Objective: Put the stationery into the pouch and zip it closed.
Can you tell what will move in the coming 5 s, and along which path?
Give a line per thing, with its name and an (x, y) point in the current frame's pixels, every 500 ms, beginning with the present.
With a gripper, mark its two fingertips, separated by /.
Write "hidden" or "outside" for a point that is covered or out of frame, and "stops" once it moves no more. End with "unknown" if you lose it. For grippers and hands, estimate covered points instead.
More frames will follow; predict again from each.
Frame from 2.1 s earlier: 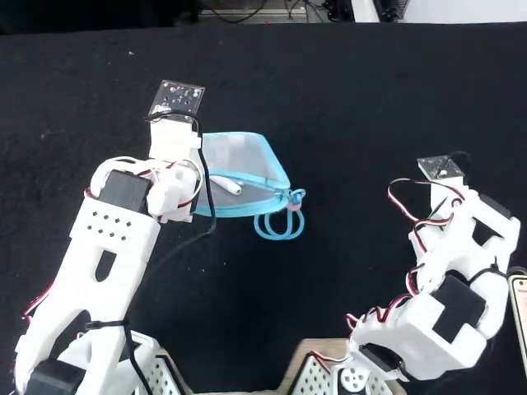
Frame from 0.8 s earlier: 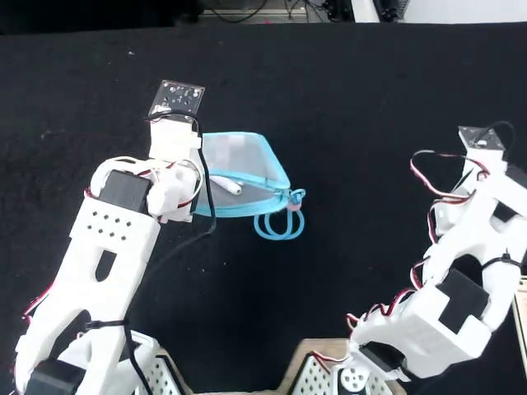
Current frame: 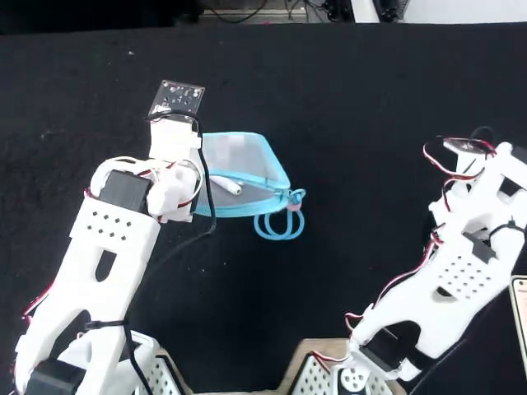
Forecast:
green and black marker: hidden (433, 262) hidden hidden hidden (457, 293) (426, 256) (363, 214) (293, 184) (267, 169) (265, 186)
right gripper: (430, 261)/(451, 274) (429, 260)/(449, 272) (426, 256)/(441, 265) (422, 253)/(432, 258) (442, 246)/(452, 251) (466, 239)/(477, 245) (437, 210)/(453, 214) (371, 184)/(389, 181) (304, 170)/(320, 160) (273, 143)/(290, 135) (278, 179)/(293, 170)

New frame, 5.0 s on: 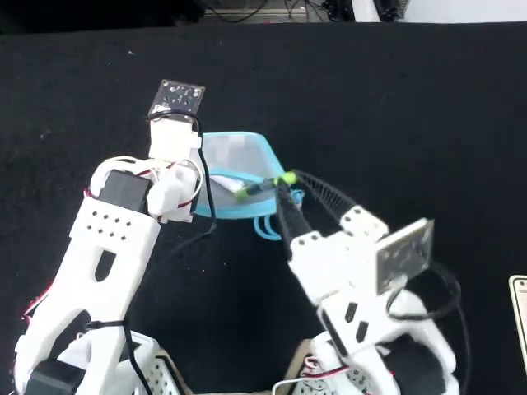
translucent pouch with blue zipper: (226, 174) (226, 174) (226, 174) (220, 174) (220, 174) (219, 174) (216, 174) stops
green and black marker: (265, 186) (231, 185) (226, 181) (219, 180) (218, 180) (218, 180) (214, 181) stops
left gripper: (179, 169)/(187, 171) (179, 169)/(187, 171) (179, 169)/(187, 171) (170, 166)/(179, 169) (170, 166)/(179, 169) (170, 166)/(178, 169) stops
right gripper: (278, 179)/(293, 170) (249, 208)/(268, 192) (287, 201)/(312, 188) (282, 198)/(306, 184) (282, 197)/(297, 188) (287, 203)/(300, 197) (266, 219)/(285, 204) (253, 224)/(277, 207) (254, 221)/(279, 209) (254, 221)/(281, 209) (258, 219)/(284, 199)

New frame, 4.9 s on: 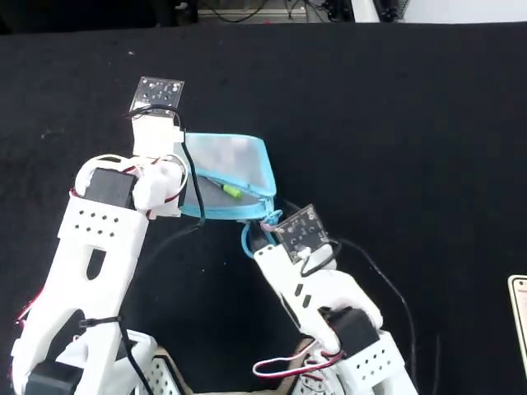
translucent pouch with blue zipper: (215, 174) (215, 174) (219, 171) (223, 165) (214, 161) (204, 157) (209, 155) (211, 148) (212, 138) (213, 130) (212, 136)
green and black marker: (214, 183) (214, 183) (218, 178) (225, 170) (220, 165) (213, 160) (219, 158) (220, 156) hidden hidden hidden
left gripper: (166, 165)/(175, 168) (166, 165)/(175, 168) (169, 161)/(178, 164) (170, 154)/(190, 157) (140, 147)/(178, 149) (96, 147)/(134, 144) (107, 156)/(142, 155) (134, 156)/(169, 159) (123, 155)/(163, 158) (120, 157)/(165, 162) (147, 174)/(195, 189)
right gripper: (253, 221)/(283, 200) (277, 211)/(287, 197) (281, 201)/(295, 193) (271, 191)/(286, 181) (265, 175)/(279, 165) (262, 172)/(276, 158) (259, 167)/(273, 154) (247, 161)/(262, 149) (228, 161)/(243, 147) (211, 161)/(227, 146) (205, 158)/(220, 143)

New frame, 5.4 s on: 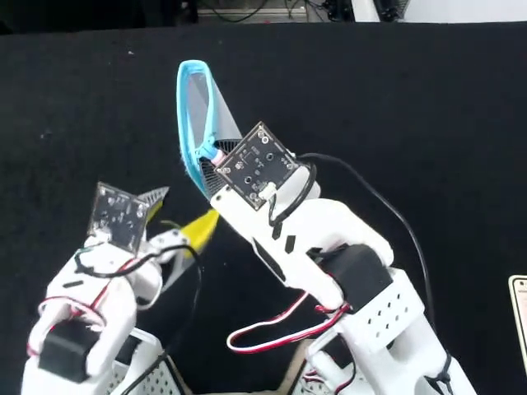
translucent pouch with blue zipper: (211, 140) (211, 143) (217, 142) (218, 142) (221, 141) (224, 140) (224, 144) (217, 162) (212, 172) (210, 178) (207, 184)
left gripper: (169, 188)/(218, 210) (156, 171)/(205, 187) (143, 172)/(196, 183) (175, 170)/(223, 193) (181, 172)/(215, 189) (187, 174)/(207, 186) (189, 178)/(199, 186) (182, 193)/(192, 201) (180, 203)/(189, 210) (181, 208)/(190, 216) (183, 214)/(191, 222)
right gripper: (200, 156)/(215, 141) (202, 155)/(217, 139) (210, 150)/(224, 134) (212, 148)/(226, 132) (218, 155)/(232, 140) (223, 163)/(238, 147) (230, 169)/(245, 152) (242, 172)/(254, 153) (257, 168)/(268, 149) (273, 158)/(286, 141) (290, 149)/(304, 133)

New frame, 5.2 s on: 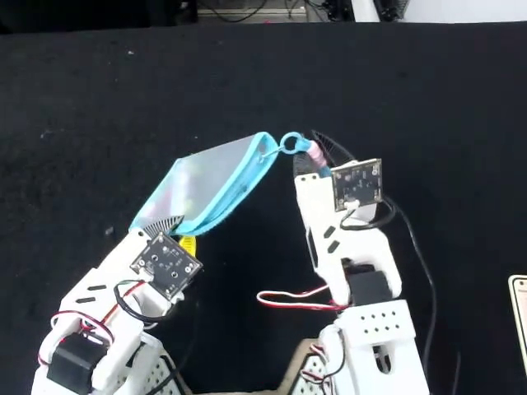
translucent pouch with blue zipper: (206, 186) (204, 189) (203, 191) (203, 191) (203, 191) (203, 192) (199, 189) (193, 179) (184, 155) (182, 141) (197, 149)
left gripper: (184, 216)/(191, 224) (186, 218)/(193, 226) (187, 219)/(194, 227) (187, 219)/(194, 227) (187, 218)/(194, 227) (188, 218)/(194, 226) (185, 219)/(192, 227) (173, 209)/(182, 216) (155, 186)/(166, 191) (155, 171)/(170, 177) (169, 159)/(193, 166)
right gripper: (296, 145)/(311, 130) (300, 143)/(312, 131) (302, 143)/(314, 132) (304, 143)/(316, 133) (307, 143)/(318, 133) (309, 142)/(319, 133) (311, 157)/(323, 151) (313, 166)/(331, 157) (296, 172)/(328, 157) (278, 179)/(310, 166) (291, 171)/(315, 162)

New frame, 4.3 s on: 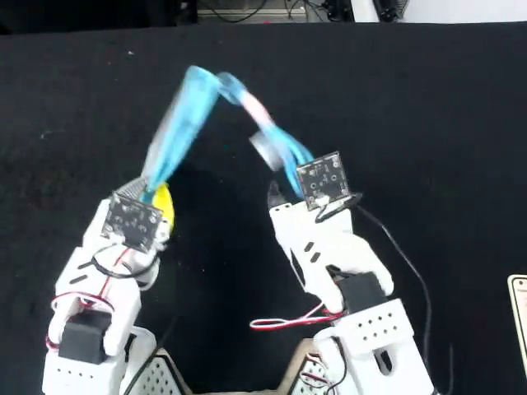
translucent pouch with blue zipper: (176, 137) (191, 145) (206, 153) (221, 161) (212, 188) stops
green and black marker: hidden hidden hidden (245, 153) (244, 165) stops
left gripper: (149, 176)/(161, 181) (163, 164)/(184, 170) (178, 152)/(206, 159) (192, 140)/(228, 148) (127, 169)/(165, 170) (101, 237)/(123, 235) (107, 267)/(120, 266) (109, 269)/(121, 267) stops
right gripper: (273, 182)/(309, 167) (286, 174)/(313, 163) (299, 166)/(317, 160) (312, 158)/(321, 156) (311, 160)/(320, 158) (332, 197)/(340, 196) (348, 231)/(356, 230) (353, 245)/(361, 246) (357, 259)/(365, 261) (359, 265)/(367, 267) (359, 266)/(367, 267)

